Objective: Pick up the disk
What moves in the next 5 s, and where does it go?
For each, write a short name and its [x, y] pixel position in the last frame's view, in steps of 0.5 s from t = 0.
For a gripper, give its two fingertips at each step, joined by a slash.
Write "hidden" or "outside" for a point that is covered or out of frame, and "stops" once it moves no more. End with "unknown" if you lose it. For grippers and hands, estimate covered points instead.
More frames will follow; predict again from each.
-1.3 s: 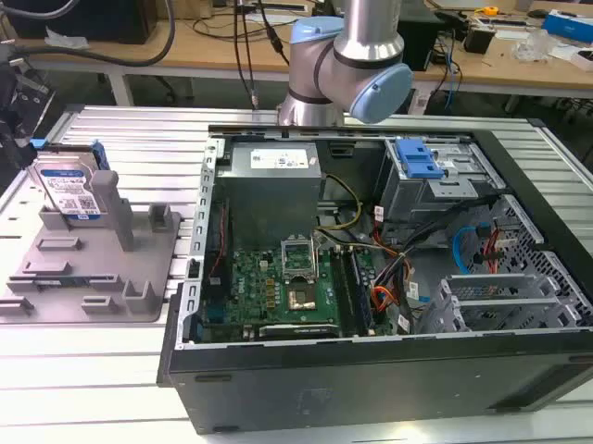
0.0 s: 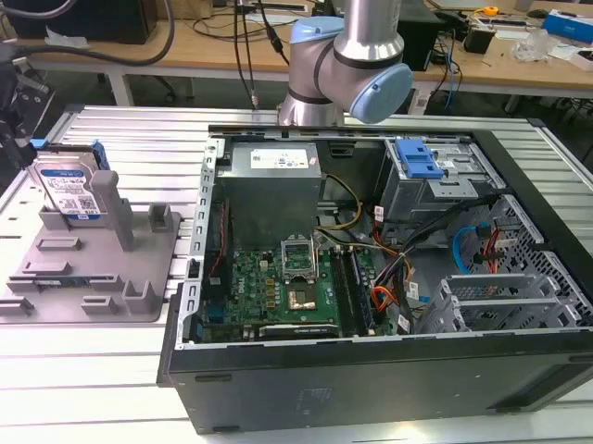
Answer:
robot gripper: [22, 167]/[32, 158] [28, 165]/[33, 153] [34, 162]/[33, 148] [40, 160]/[33, 144] [46, 157]/[33, 139] [45, 157]/[31, 140] [44, 157]/[28, 141] [43, 156]/[25, 143] [42, 157]/[24, 147] [40, 157]/[22, 151] [39, 158]/[19, 160]

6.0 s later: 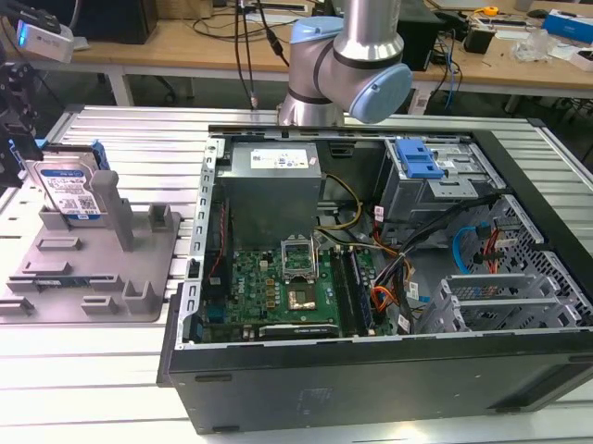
robot gripper: [37, 160]/[13, 186] [38, 157]/[15, 182] [36, 151]/[19, 169] [28, 143]/[27, 144] [20, 134]/[35, 118] [19, 136]/[36, 116] [19, 141]/[35, 121] [19, 145]/[34, 125] [20, 147]/[34, 127] [22, 150]/[36, 130] [25, 155]/[39, 135]

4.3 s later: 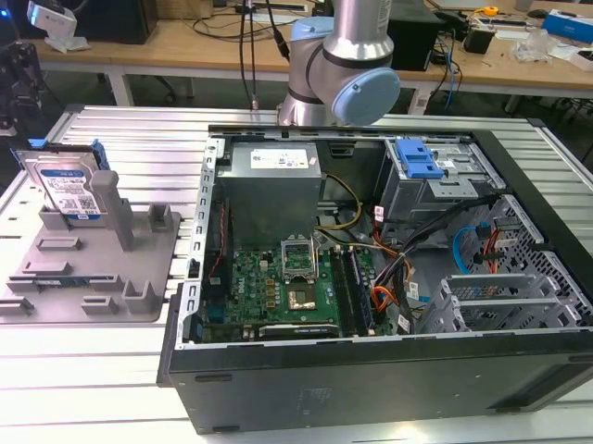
robot gripper: [20, 148]/[35, 128] [24, 153]/[38, 133] [27, 158]/[41, 137] [29, 162]/[42, 141] [31, 165]/[44, 144] [32, 169]/[45, 147] [34, 172]/[47, 149] [36, 173]/[47, 152] [39, 174]/[47, 155] stops

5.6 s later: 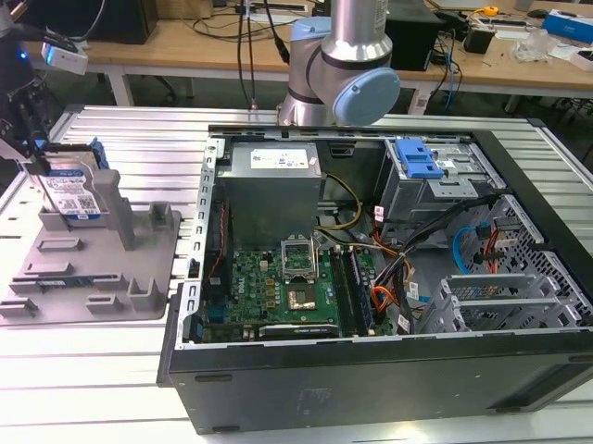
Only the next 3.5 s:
hard disk in blue caddy: [69, 183] [63, 171] [58, 159] [53, 147] [48, 134] [43, 118] [36, 100] [30, 81]
robot gripper: [39, 175]/[45, 159] [31, 160]/[38, 144] [23, 146]/[31, 129] [16, 131]/[23, 114] [8, 117]/[16, 99] outside outside outside

